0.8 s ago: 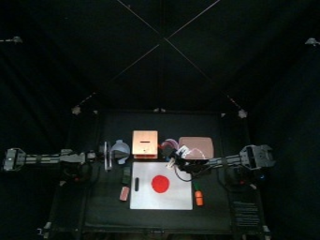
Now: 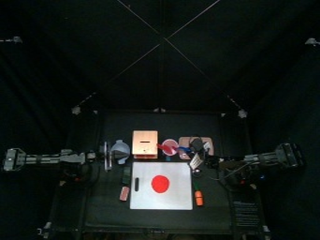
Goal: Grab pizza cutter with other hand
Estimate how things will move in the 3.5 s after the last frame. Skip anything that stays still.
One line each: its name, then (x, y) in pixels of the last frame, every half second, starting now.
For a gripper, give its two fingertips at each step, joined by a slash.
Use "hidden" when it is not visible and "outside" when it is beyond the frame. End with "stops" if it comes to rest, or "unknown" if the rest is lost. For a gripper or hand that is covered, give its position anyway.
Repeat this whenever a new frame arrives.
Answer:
blue-handled pizza cutter: (181, 149) (175, 157) (168, 165) (161, 170) (156, 167) (157, 166) (157, 172) (156, 172)
left gripper: (129, 154)/(129, 156) (133, 157)/(133, 158) (138, 159)/(138, 160) (140, 160)/(140, 162) (141, 160)/(141, 162) (143, 161)/(143, 164) (148, 164)/(148, 171) (154, 168)/(152, 178)
right gripper: (186, 149)/(185, 152) (179, 156)/(178, 159) (172, 163)/(171, 166) (164, 168)/(163, 171) (160, 165)/(160, 168) (163, 163)/(163, 166) (163, 169)/(163, 173) (162, 169)/(162, 173)

